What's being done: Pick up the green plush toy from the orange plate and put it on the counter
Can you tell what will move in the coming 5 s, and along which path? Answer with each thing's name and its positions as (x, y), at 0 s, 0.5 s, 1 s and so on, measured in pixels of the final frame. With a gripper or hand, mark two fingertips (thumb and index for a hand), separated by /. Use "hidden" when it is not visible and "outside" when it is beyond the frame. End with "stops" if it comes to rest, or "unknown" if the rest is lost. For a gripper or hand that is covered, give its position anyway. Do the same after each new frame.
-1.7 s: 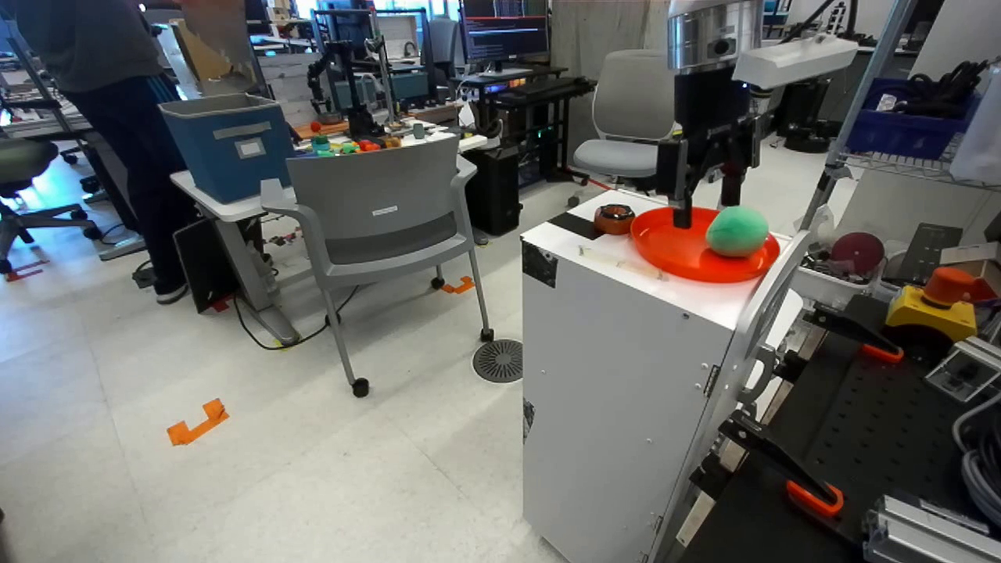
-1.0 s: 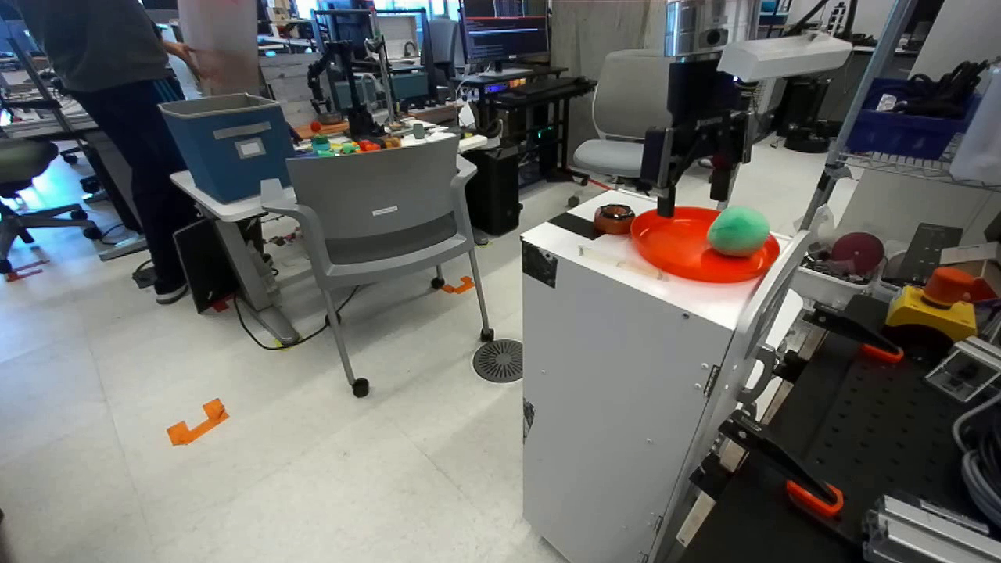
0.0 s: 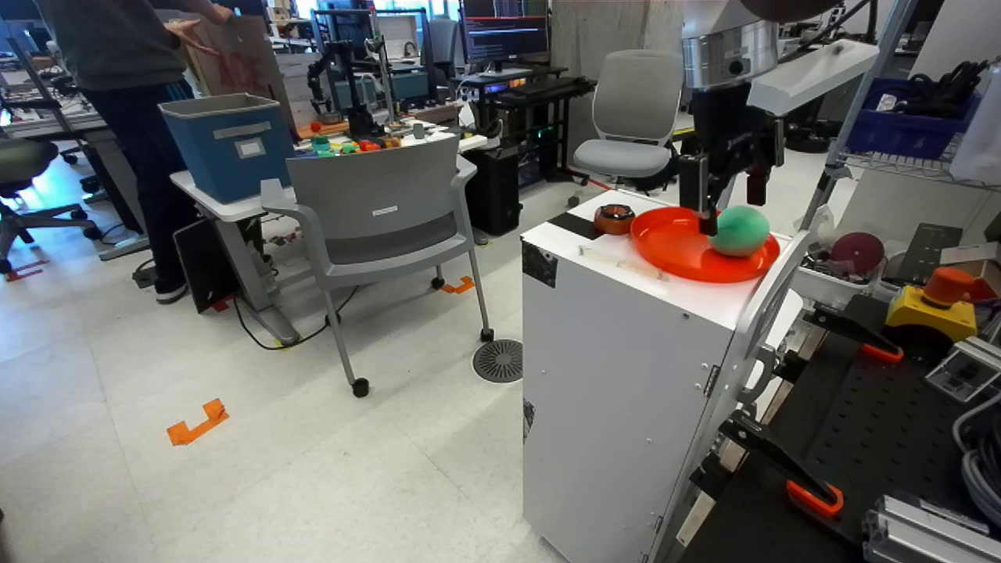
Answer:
green plush toy: (738, 231) (740, 231) (741, 230) (740, 227) (735, 205) (726, 175) (708, 150) (689, 126) (674, 116) (664, 114) (657, 113)
human hand on the left: (224, 12)/(228, 20) (222, 44)/(229, 54) (222, 73)/(232, 84) (238, 77)/(247, 90) (261, 84)/(272, 95) (251, 72)/(263, 84) (241, 70)/(252, 83) (223, 57)/(234, 70) (168, 39)/(181, 49) (100, 39)/(112, 52) (43, 26)/(48, 38)
human hand on the right: (199, 23)/(217, 52) (226, 52)/(235, 72) (252, 78)/(252, 90) (262, 88)/(268, 99) (274, 91)/(280, 102) (265, 78)/(271, 92) (251, 72)/(260, 87) (231, 58)/(241, 76) (177, 48)/(187, 64) (119, 56)/(127, 69) (88, 66)/(95, 84)
gripper: (754, 204)/(710, 233) (743, 219)/(722, 233) (736, 224)/(728, 229) (735, 221)/(727, 226) (732, 199)/(724, 204) (725, 167)/(716, 170) (707, 145)/(697, 145) (689, 122)/(679, 121) (676, 110)/(666, 109) (665, 110)/(655, 109) (658, 108)/(648, 107)

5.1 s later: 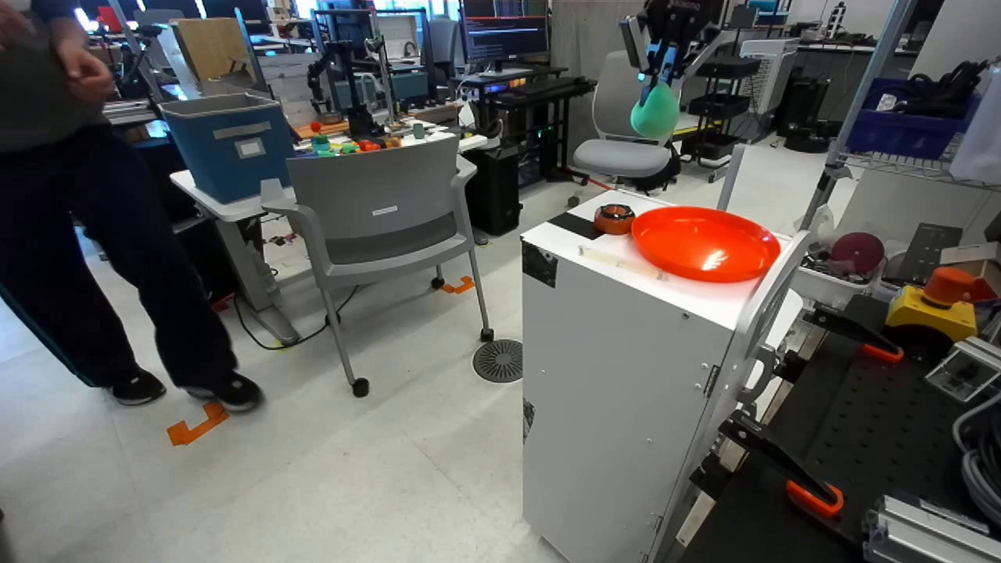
green plush toy: (655, 113) (649, 113) (644, 110) (631, 99) (626, 97) (634, 123) (651, 146) (658, 154) (656, 148) (649, 137) (663, 144)
human hand on the left: (28, 22)/(31, 34) (371, 123)/(391, 117) (402, 89)/(406, 100) (478, 124)/(466, 135) (579, 102)/(574, 111) (583, 84)/(578, 92) (569, 79)/(563, 88) (543, 82)/(533, 89) (534, 80)/(523, 85) (550, 71)/(542, 77) (552, 70)/(543, 73)
human hand on the right: (80, 69)/(86, 88) (344, 51)/(353, 66) (541, 56)/(546, 68) outside outside outside outside outside outside outside outside
gripper: (657, 109)/(647, 108) (652, 109)/(642, 108) (646, 107)/(636, 106) (634, 95)/(624, 93) (628, 93)/(619, 91) (636, 120)/(627, 119) (654, 146)/(645, 146) (659, 152)/(650, 152) (661, 144)/(652, 143) (650, 132)/(641, 132) (667, 139)/(658, 139)

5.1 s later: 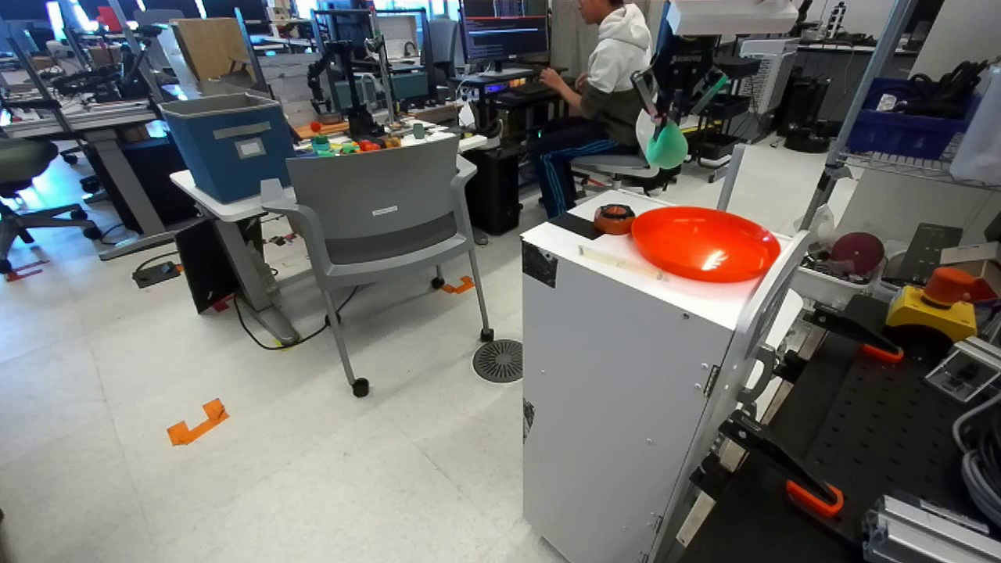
green plush toy: (666, 145) (660, 149) (663, 155) (664, 157) (666, 160) (665, 174) (645, 185) stops
human hand on the left: (551, 72)/(541, 74) (533, 88)/(524, 86) (557, 77)/(549, 80) (560, 62)/(552, 61) (560, 52)/(551, 48) stops
gripper: (669, 141)/(659, 141) (662, 144)/(652, 145) (664, 151)/(654, 152) (666, 152)/(657, 153) (666, 154)/(657, 155) (678, 157)/(655, 161) (695, 149)/(644, 158) stops

